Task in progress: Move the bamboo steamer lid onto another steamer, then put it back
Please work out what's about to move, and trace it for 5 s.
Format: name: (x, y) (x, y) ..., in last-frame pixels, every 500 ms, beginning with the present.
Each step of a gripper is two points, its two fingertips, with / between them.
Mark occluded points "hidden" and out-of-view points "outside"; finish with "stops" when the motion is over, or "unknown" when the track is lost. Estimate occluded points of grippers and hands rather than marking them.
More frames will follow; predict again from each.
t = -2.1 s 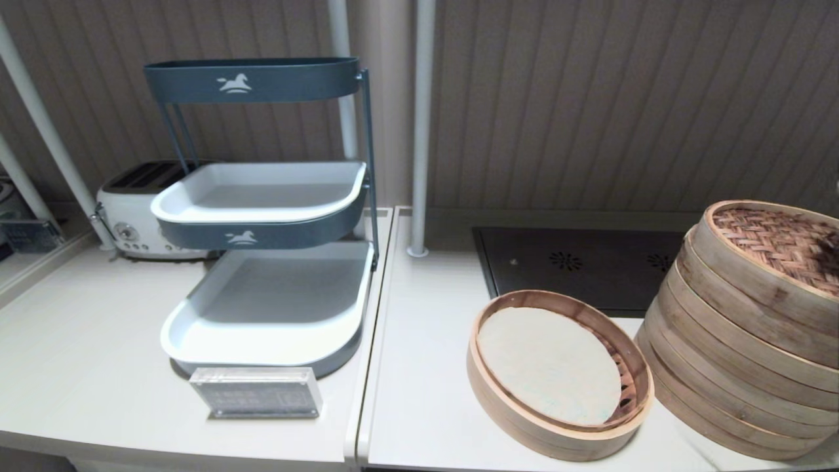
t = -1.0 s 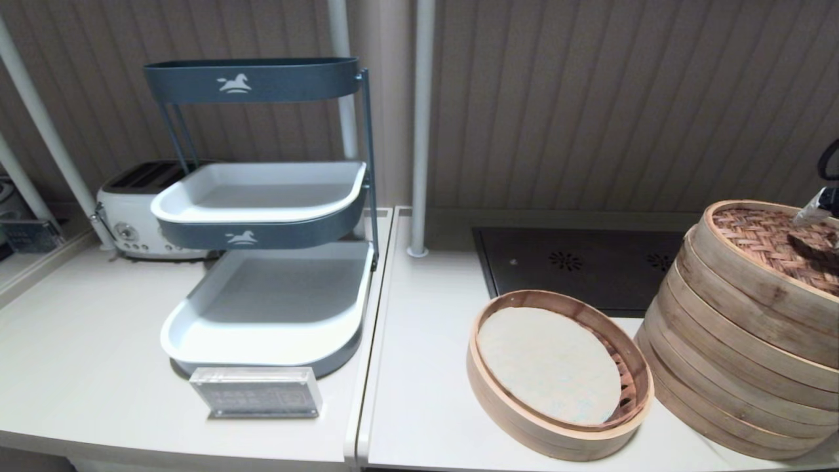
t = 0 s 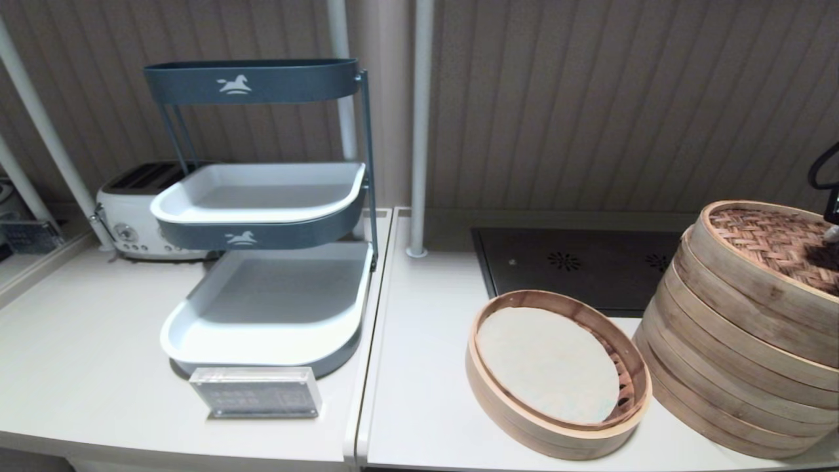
woven bamboo steamer lid: (801, 265) (800, 264) (800, 258) (801, 248) (783, 241) (736, 238) (683, 250) (629, 262) (595, 277) (578, 295) (563, 312)
robot's right gripper: (819, 245)/(824, 247) (816, 247)/(820, 248) (827, 220)/(830, 222) (829, 206)/(832, 207) (804, 202)/(808, 203) (742, 194)/(745, 195) (668, 196)/(671, 197) (615, 213)/(618, 213) (577, 241)/(579, 241) (559, 261)/(562, 262) (555, 278)/(558, 278)

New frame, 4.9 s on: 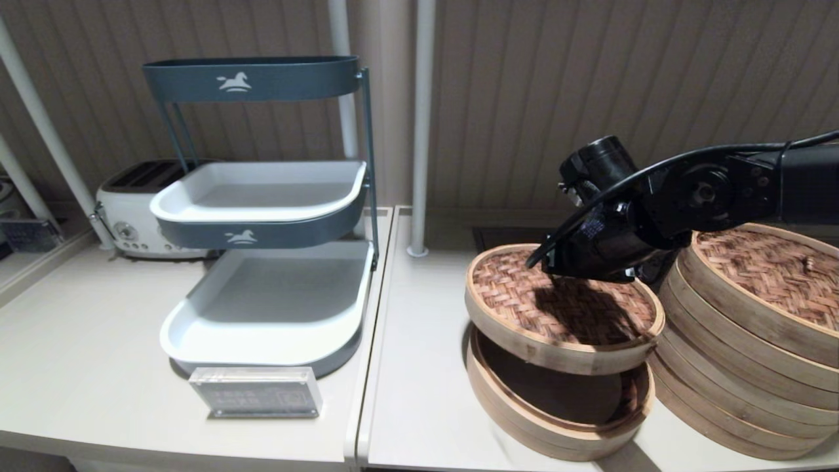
woven bamboo steamer lid: (565, 308) (559, 322) (562, 338) (566, 346) (569, 352) stops
robot's right gripper: (555, 271)/(558, 271) (550, 287)/(552, 287) (555, 302)/(557, 302) (559, 313)/(561, 313) (564, 316)/(566, 316) (560, 315)/(563, 315) (562, 324)/(565, 324) (546, 318)/(574, 321) (543, 295)/(597, 299) (635, 242)/(679, 250) outside

